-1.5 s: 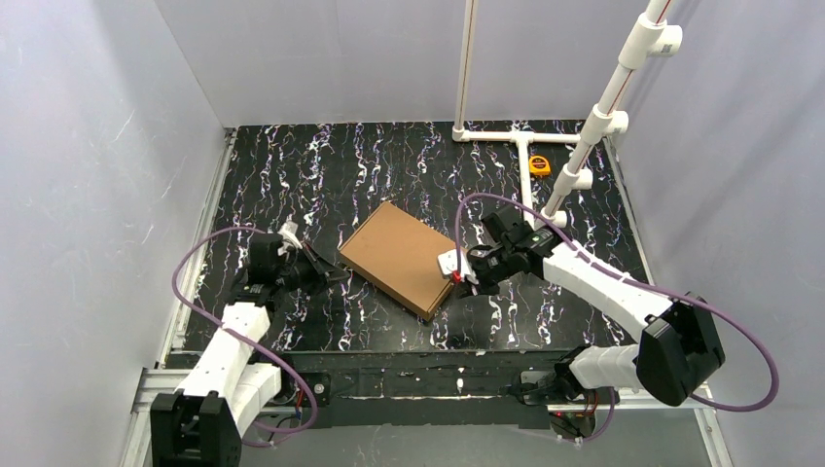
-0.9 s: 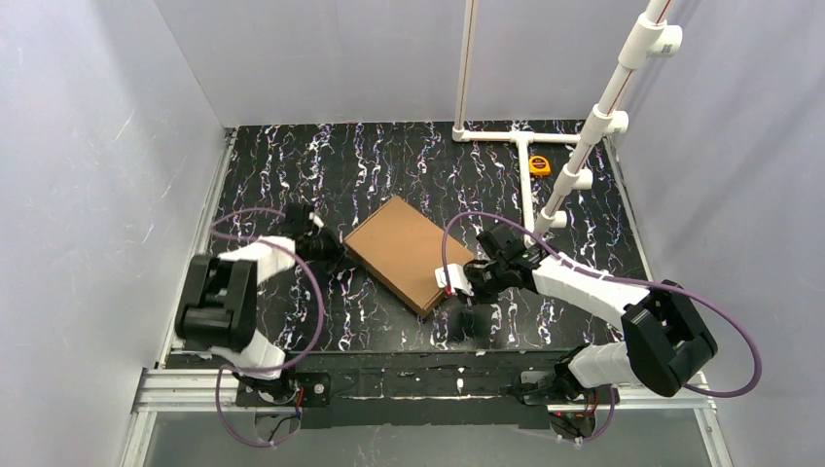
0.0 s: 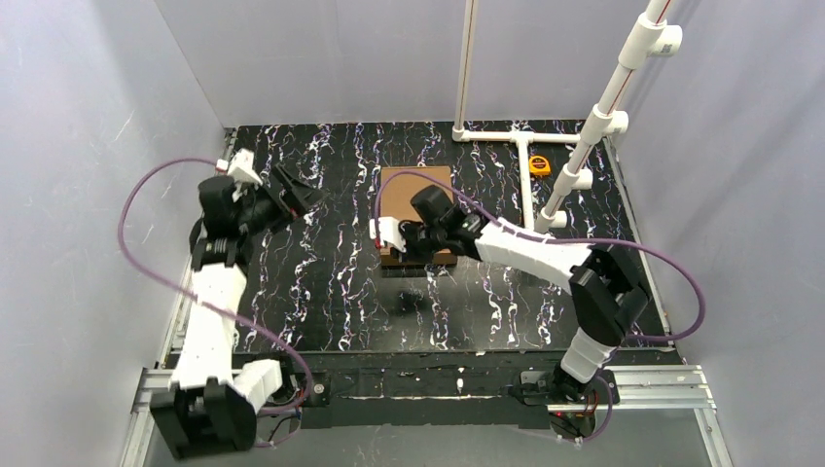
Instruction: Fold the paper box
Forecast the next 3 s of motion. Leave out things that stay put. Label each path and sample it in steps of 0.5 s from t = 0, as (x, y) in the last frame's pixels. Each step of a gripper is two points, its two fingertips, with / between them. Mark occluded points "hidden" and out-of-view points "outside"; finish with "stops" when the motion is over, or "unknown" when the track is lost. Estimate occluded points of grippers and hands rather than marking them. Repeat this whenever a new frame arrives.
robot's left gripper: (303, 207)/(325, 194) (320, 234)/(337, 225) (319, 245)/(334, 229) (317, 236)/(341, 241) (304, 238)/(335, 243) (308, 242)/(339, 248) (319, 238)/(347, 248)
robot's right gripper: (400, 261)/(400, 255) (493, 251)/(501, 207) (524, 221)/(557, 193) (535, 206)/(571, 186) (538, 202)/(573, 185) (543, 199)/(577, 186) (546, 195)/(576, 188)

